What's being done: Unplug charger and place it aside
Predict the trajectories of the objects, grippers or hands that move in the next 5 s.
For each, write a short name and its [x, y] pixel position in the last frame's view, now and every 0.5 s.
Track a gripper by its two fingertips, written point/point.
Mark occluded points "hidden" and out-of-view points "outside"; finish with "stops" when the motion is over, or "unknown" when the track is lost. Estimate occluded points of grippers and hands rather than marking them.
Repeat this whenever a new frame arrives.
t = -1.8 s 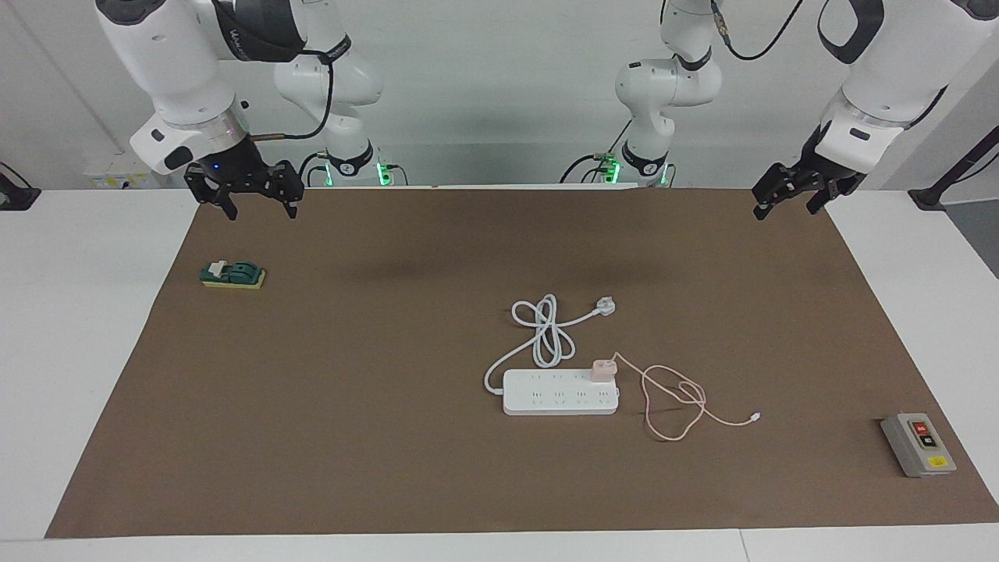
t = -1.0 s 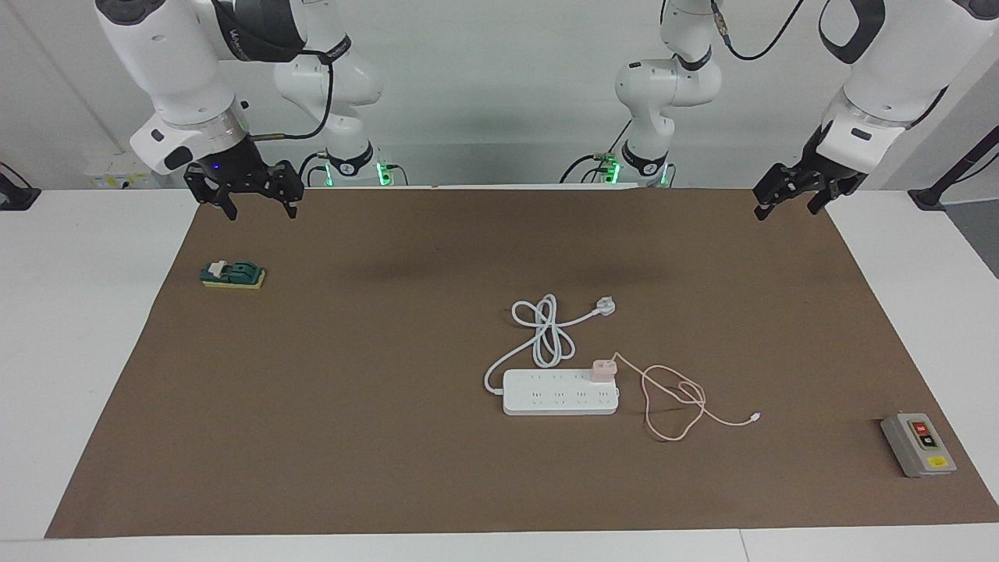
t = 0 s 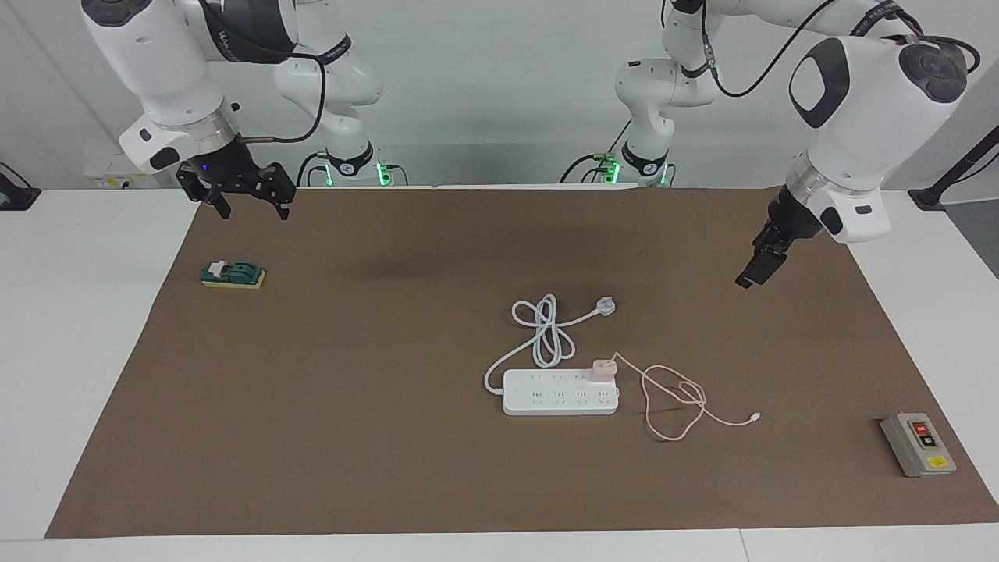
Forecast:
pink charger with cable: [604, 370] [604, 370] [604, 370] [604, 370] [604, 370] [604, 370] [604, 370] [604, 370] [604, 369] [604, 369] [657, 347]
robot's left gripper: [745, 282]/[759, 247] [735, 331]/[731, 286] [700, 380]/[682, 333] [633, 390]/[622, 345] [621, 391]/[613, 349] [612, 387]/[605, 346] [608, 386]/[602, 350] [609, 383]/[604, 357] [607, 378]/[605, 366] [608, 378]/[606, 365] [662, 362]/[658, 348]
robot's right gripper: [231, 214]/[285, 216] [381, 258]/[410, 281] [482, 311]/[493, 349] [513, 358]/[521, 399] [514, 371]/[522, 412] stops

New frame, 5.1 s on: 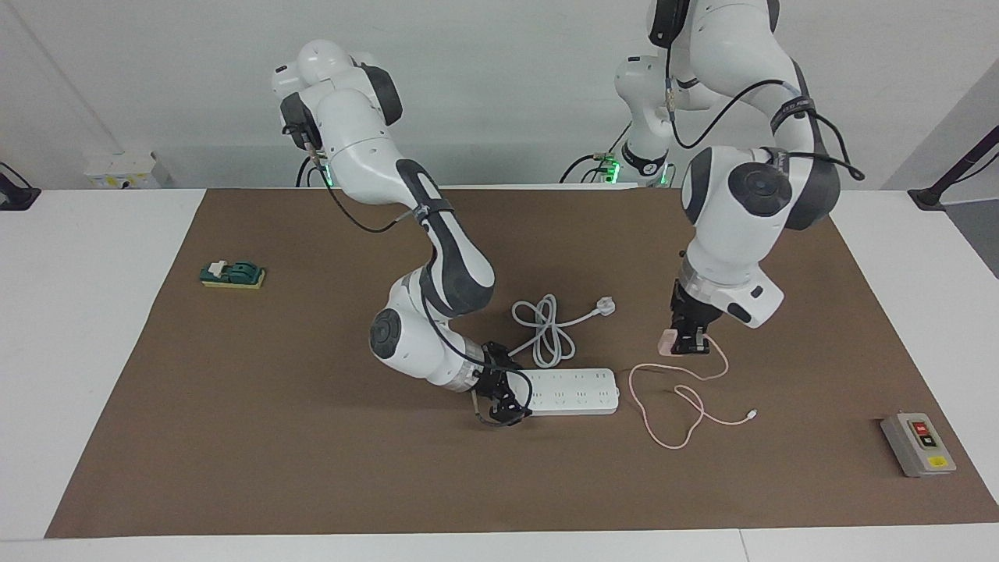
pink charger with cable: [671, 342] [780, 296] [809, 291] [795, 296] [767, 303] [731, 312] [720, 315] stops
robot's left gripper: [679, 351]/[677, 337] [789, 304]/[789, 291] [835, 291]/[839, 281] [790, 297]/[801, 292] [771, 302]/[792, 295] [779, 293]/[819, 280] [788, 248]/[832, 236] [787, 216]/[833, 205] [770, 219]/[819, 211] [765, 217]/[815, 211] [762, 215]/[813, 211]
robot's right gripper: [519, 373]/[527, 412] [507, 368]/[515, 410] [402, 312]/[427, 346] [278, 267]/[332, 269] [248, 223]/[305, 221] stops

